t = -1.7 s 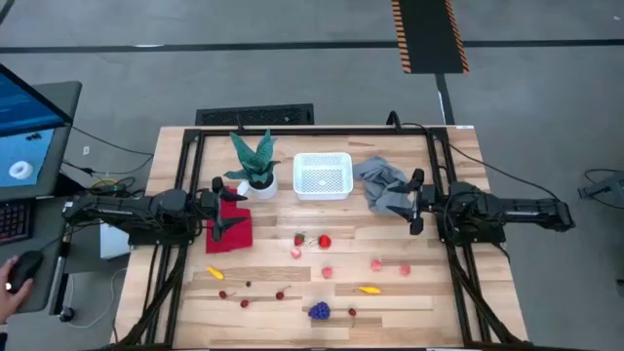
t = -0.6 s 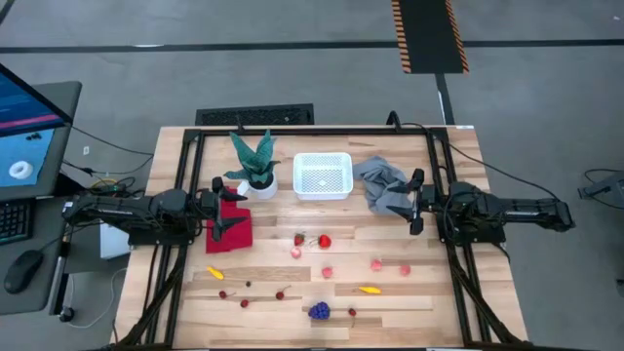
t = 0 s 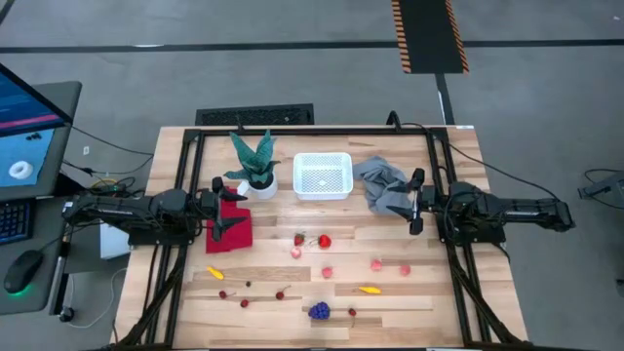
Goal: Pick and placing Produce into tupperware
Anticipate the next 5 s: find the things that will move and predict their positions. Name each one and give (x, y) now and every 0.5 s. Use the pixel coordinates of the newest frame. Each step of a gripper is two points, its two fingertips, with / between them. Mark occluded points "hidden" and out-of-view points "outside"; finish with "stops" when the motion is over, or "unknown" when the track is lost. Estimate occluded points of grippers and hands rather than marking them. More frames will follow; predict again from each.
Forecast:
robot's left gripper: (248, 200)/(248, 218) (248, 197)/(248, 216) (247, 197)/(247, 215) (246, 194)/(245, 212) (246, 194)/(245, 210) (246, 189)/(245, 204) (284, 201)/(286, 219) (311, 215)/(314, 234) (312, 230)/(315, 248) (312, 234)/(315, 251) (311, 238)/(313, 246)
robot's right gripper: (386, 206)/(387, 189) (392, 195)/(391, 182) (389, 205)/(388, 191) (388, 210)/(387, 196) (390, 222)/(386, 206) stops

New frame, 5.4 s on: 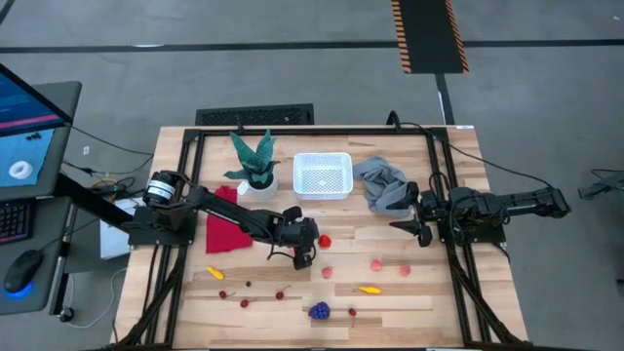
round red strawberry: (324, 241) (324, 241) (323, 244) (321, 247) (325, 240) (332, 227) (333, 223) (333, 223) (333, 223) (335, 226) (338, 231)
robot's left gripper: (311, 236)/(313, 244) (311, 238)/(313, 245) (316, 246)/(316, 247) (316, 245)/(316, 245) (322, 237)/(322, 237) (324, 236)/(324, 238) (323, 223)/(327, 235) (321, 224)/(327, 235) (322, 223)/(328, 234) (326, 228)/(326, 229) (332, 227)/(332, 227)

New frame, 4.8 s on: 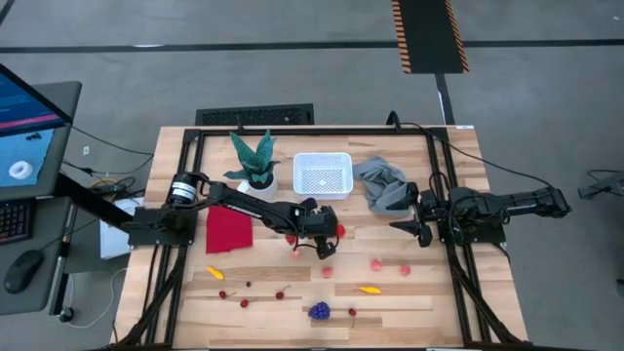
round red strawberry: (338, 231) (336, 231) hidden (330, 180) (324, 166) (324, 168) (325, 177) (325, 182) (325, 183) stops
robot's left gripper: (330, 229)/(330, 229) (330, 219)/(331, 219) (333, 200)/(333, 200) (324, 178)/(324, 178) (319, 163)/(319, 163) (322, 167)/(322, 167) (321, 175)/(321, 175) (322, 180)/(322, 180) (321, 178)/(321, 180) (320, 172)/(324, 178) (328, 164)/(331, 172)

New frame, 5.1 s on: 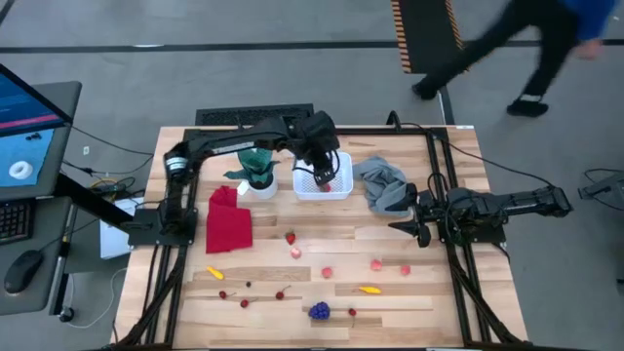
robot's left gripper: (330, 161)/(333, 169) (319, 167)/(320, 179) (292, 194)/(290, 209) (262, 213)/(259, 226) (255, 218)/(253, 230) (255, 209)/(254, 220) stops
robot's right gripper: (388, 225)/(385, 209) (388, 225)/(385, 210) (388, 225)/(384, 210) (388, 224)/(385, 208) (388, 222)/(385, 206) (388, 228)/(384, 211) (383, 261)/(378, 244) (382, 283)/(379, 265) (374, 295)/(372, 277) (373, 295)/(372, 277) (379, 298)/(378, 281)

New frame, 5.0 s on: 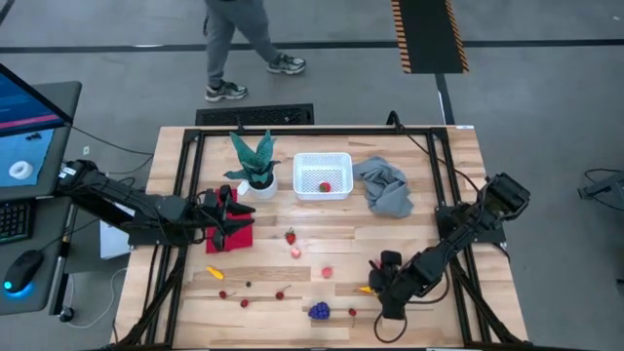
small yellow banana: (370, 290) (369, 290) (366, 289) (362, 285) (353, 262) (339, 237) (331, 191) (325, 167) (323, 165) (326, 174) (326, 179)
robot's right gripper: (379, 298)/(378, 281) (376, 294)/(376, 288) (375, 291)/(374, 289) (367, 281)/(367, 279) (358, 262)/(358, 259) (347, 236)/(347, 233) (338, 191)/(338, 188) (329, 165)/(329, 163) (328, 170)/(329, 169) (330, 175)/(331, 173) (328, 177)/(331, 171)

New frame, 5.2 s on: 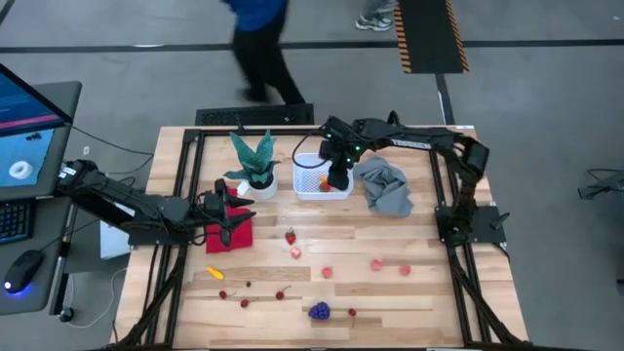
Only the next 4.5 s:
robot's right gripper: (328, 179)/(329, 172) (344, 186)/(343, 177) (374, 211)/(372, 203) (374, 239)/(374, 231) (363, 254)/(365, 247) (365, 263)/(372, 252) (374, 270)/(381, 260) (375, 270)/(383, 260) (375, 268)/(380, 261) (373, 266)/(378, 260)

